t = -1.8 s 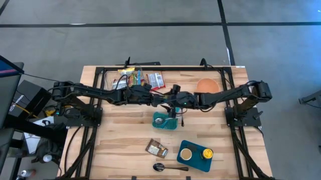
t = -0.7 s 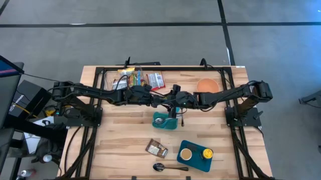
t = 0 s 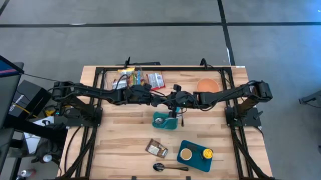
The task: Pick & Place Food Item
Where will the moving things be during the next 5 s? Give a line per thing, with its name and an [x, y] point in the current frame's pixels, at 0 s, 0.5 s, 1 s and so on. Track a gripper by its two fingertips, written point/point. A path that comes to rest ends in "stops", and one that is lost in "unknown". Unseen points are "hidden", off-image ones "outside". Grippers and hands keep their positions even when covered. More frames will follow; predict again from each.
spice bottle with black cap: [160, 101] [160, 101] [169, 98] [178, 96] [187, 93] [184, 97] [180, 103] [178, 105] stops
robot's left gripper: [161, 98]/[165, 100] [161, 97]/[165, 100] [161, 96]/[165, 99] [161, 97]/[166, 100] [162, 98]/[166, 104] [169, 102]/[173, 110] [174, 104]/[176, 113] [175, 106]/[176, 115] [175, 105]/[177, 115] [180, 106]/[181, 116] [181, 106]/[182, 116]
robot's right gripper: [162, 102]/[163, 98] [164, 102]/[165, 98] [172, 100]/[173, 96] [181, 98]/[183, 94] [185, 96]/[187, 93] [183, 100]/[184, 96] [179, 106]/[180, 102] [176, 109]/[177, 105] stops

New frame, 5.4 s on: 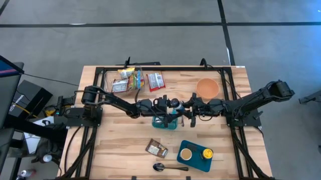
spice bottle with black cap: [178, 106] [178, 106] [178, 106] [177, 107] [178, 107] [183, 111] [183, 112] [182, 113] stops
robot's left gripper: [182, 106]/[182, 115] [182, 107]/[182, 113] [182, 107]/[182, 113] [181, 108]/[182, 113] [181, 109]/[182, 114] [183, 112]/[184, 118] [183, 112]/[184, 118] [181, 114]/[182, 120] [179, 115]/[180, 121] stops
robot's right gripper: [176, 110]/[177, 106] [176, 110]/[177, 106] [176, 110]/[177, 106] [176, 114]/[177, 106] [181, 113]/[182, 104] [185, 114]/[185, 105] [184, 116]/[184, 106] [180, 118]/[180, 108] [181, 119]/[180, 110] stops

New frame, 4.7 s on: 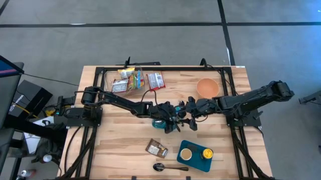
spice bottle with black cap: [182, 116] [182, 116] [182, 116] [182, 116] [182, 116] [184, 116] [186, 116] [192, 123] [199, 136] [202, 149] [201, 157]
robot's right gripper: [179, 121]/[179, 112] [178, 119]/[178, 112] [178, 118]/[178, 112] [178, 118]/[178, 112] [178, 118]/[178, 112] [179, 118]/[180, 112] [183, 117]/[184, 111] [191, 124]/[190, 118] [200, 139]/[197, 132] [206, 153]/[202, 145] [203, 162]/[199, 154]

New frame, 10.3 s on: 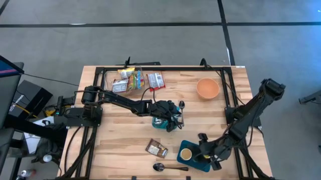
robot's left gripper: [181, 115]/[183, 124] [181, 115]/[183, 124] [180, 111]/[181, 121] [166, 107]/[169, 118] [158, 105]/[161, 115] [154, 104]/[158, 113] [150, 101]/[154, 110] [147, 103]/[150, 112] stops
robot's right gripper: [198, 163]/[195, 154] [201, 154]/[197, 145] [199, 141]/[198, 132] [194, 127]/[196, 119] [189, 110]/[194, 105] [187, 104]/[191, 102] [183, 104]/[186, 102] [182, 105]/[185, 104] [181, 108]/[185, 107] stops

